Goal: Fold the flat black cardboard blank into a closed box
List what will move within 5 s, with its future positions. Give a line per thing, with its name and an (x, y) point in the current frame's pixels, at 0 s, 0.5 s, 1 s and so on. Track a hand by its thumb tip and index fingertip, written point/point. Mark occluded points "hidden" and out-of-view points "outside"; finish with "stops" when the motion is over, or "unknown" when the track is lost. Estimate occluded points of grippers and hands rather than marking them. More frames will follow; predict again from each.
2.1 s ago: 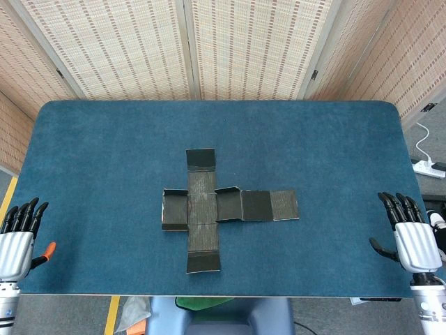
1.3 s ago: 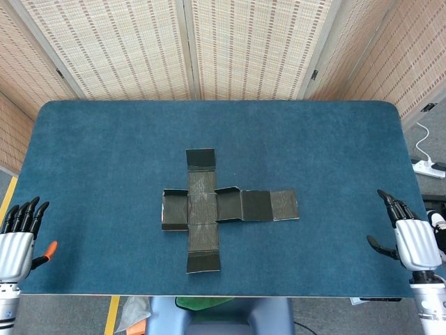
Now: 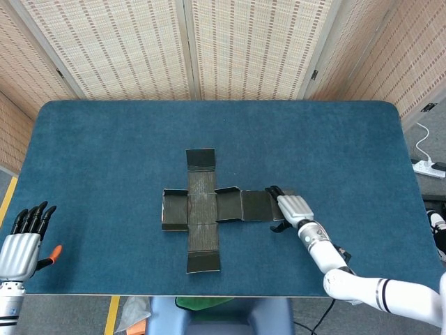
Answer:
black cardboard box: (219, 207) (219, 207) (218, 207) (215, 208) (212, 209) (210, 211) (210, 210) (210, 210) (208, 211) (203, 214) (197, 215)
left robot hand: (60, 246)/(56, 207) (61, 246)/(57, 207) (63, 246)/(59, 206) (77, 235)/(75, 197) (118, 207)/(123, 171) (135, 208)/(143, 172) (150, 215)/(160, 176) (165, 223)/(176, 181) (179, 225)/(187, 185) (181, 236)/(190, 196) (183, 241)/(184, 202)
right robot hand: (271, 228)/(266, 189) (257, 226)/(251, 188) (253, 223)/(247, 187) (250, 219)/(243, 186) (248, 216)/(236, 182) (247, 217)/(234, 183) (247, 216)/(233, 182) (239, 213)/(225, 183) (224, 208)/(208, 184) (211, 208)/(196, 189) (198, 209)/(182, 194)

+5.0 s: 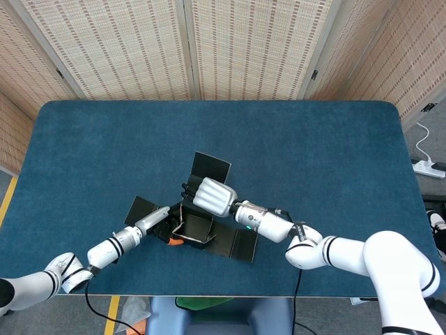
black cardboard box: (197, 215) (198, 213) (192, 207) (177, 186) (171, 176) (171, 174) (169, 176) (171, 179) (176, 183) (180, 188) (182, 196)
left robot hand: (183, 241)/(184, 202) (181, 239)/(183, 203) (174, 232)/(175, 198) (163, 214)/(159, 184) (160, 206)/(154, 179) (162, 206)/(155, 179) (166, 213)/(157, 181) (169, 219)/(161, 185) (173, 223)/(166, 187) (176, 226)/(172, 190) (177, 230)/(176, 195)
right robot hand: (198, 209)/(182, 194) (201, 206)/(182, 188) (221, 201)/(194, 175) (252, 197)/(238, 159) (243, 195)/(234, 148) (213, 193)/(203, 140) (208, 200)/(187, 149) (210, 199)/(187, 151) (207, 204)/(182, 165) (205, 214)/(178, 184) (203, 221)/(177, 200)

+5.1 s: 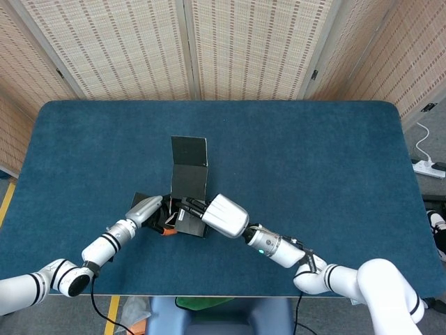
black cardboard box: (183, 198) (184, 200) (188, 198) (190, 197) (192, 197) (194, 198) (195, 199) (201, 197) (212, 192) stops
left robot hand: (177, 231)/(177, 195) (177, 233)/(180, 198) (178, 233)/(181, 197) (179, 233)/(182, 197) (180, 234)/(184, 197) (182, 234)/(185, 198) (184, 235)/(187, 198) (184, 235)/(188, 198) (182, 234)/(188, 196) (177, 232)/(180, 190) (160, 230)/(159, 186)
right robot hand: (202, 222)/(176, 204) (202, 226)/(184, 211) (202, 227)/(189, 213) (202, 227)/(190, 214) (203, 228)/(191, 214) (205, 231)/(194, 219) (205, 233)/(196, 223) (206, 232)/(198, 221) (212, 227)/(201, 214) (225, 228)/(203, 203) (253, 253)/(243, 210)

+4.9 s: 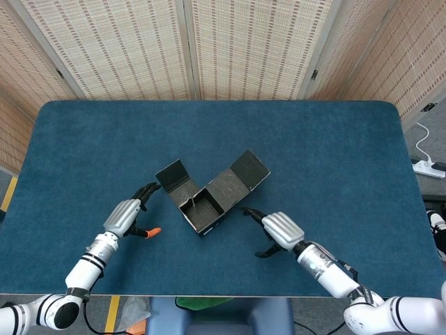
black cardboard box: (211, 192) (210, 191) (203, 181) (199, 179) (199, 178) (197, 174) (192, 161) (196, 166) (205, 180) (201, 189) (197, 192)
left robot hand: (160, 230)/(160, 186) (157, 230)/(156, 186) (153, 227)/(151, 184) (153, 225)/(150, 183) (152, 225)/(148, 182) (148, 223)/(144, 180) (162, 246)/(163, 232) (163, 238)/(165, 218) (156, 213)/(153, 192) (163, 213)/(169, 193) (170, 217)/(179, 200)
right robot hand: (256, 255)/(243, 213) (243, 245)/(244, 201) (230, 216)/(230, 176) (227, 216)/(228, 176) (222, 218)/(226, 179) (209, 211)/(220, 177) (199, 195)/(215, 165) (209, 203)/(224, 171) (218, 218)/(230, 185) (213, 230)/(222, 194) (209, 235)/(217, 197)

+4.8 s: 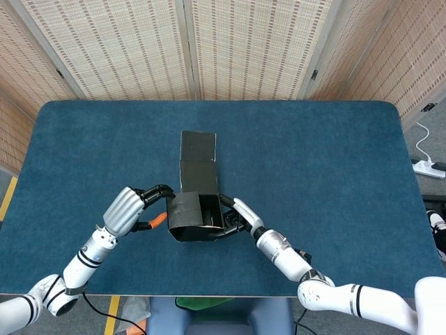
black cardboard box: (197, 193) (197, 192) (198, 191) (197, 192) (199, 195) (206, 196) (207, 198) (207, 198) (202, 195) (189, 192) (192, 193)
left robot hand: (167, 214)/(174, 195) (175, 221)/(185, 207) (180, 223)/(190, 211) (183, 225)/(194, 219) (186, 232)/(195, 225) (191, 233)/(199, 226) (192, 234)/(199, 228) (192, 234)/(199, 228) (186, 228)/(198, 220) (168, 220)/(182, 196) (162, 222)/(171, 188)
right robot hand: (210, 235)/(217, 197) (208, 235)/(215, 196) (209, 234)/(216, 196) (209, 234)/(215, 196) (212, 235)/(216, 198) (215, 239)/(224, 202) (217, 241)/(225, 204) (216, 241)/(224, 204) (210, 238)/(219, 201) (199, 233)/(206, 196) (204, 242)/(208, 200)

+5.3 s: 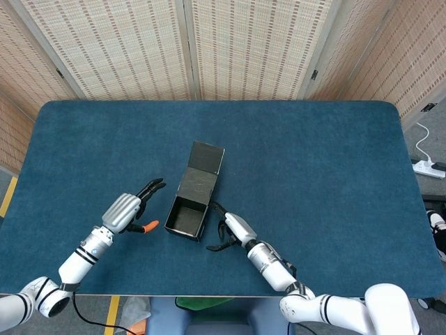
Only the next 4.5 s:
black cardboard box: (195, 194) (195, 194) (195, 192) (195, 189) (196, 184) (198, 184) (193, 226) (191, 224) (187, 226) (187, 227)
left robot hand: (158, 223)/(165, 184) (157, 231)/(163, 191) (171, 232)/(173, 194) (180, 232)/(177, 194) (185, 229)/(179, 193) (184, 233)/(179, 195) (177, 235)/(180, 196) (176, 234)/(177, 197) (172, 238)/(176, 197) (164, 238)/(169, 197)
right robot hand: (207, 248)/(210, 203) (230, 238)/(229, 190) (246, 225)/(246, 177) (250, 221)/(252, 177) (253, 215)/(258, 180) (217, 194)/(219, 163) (190, 193)/(191, 165) (187, 225)/(183, 192) (189, 233)/(182, 199) (190, 235)/(183, 204)

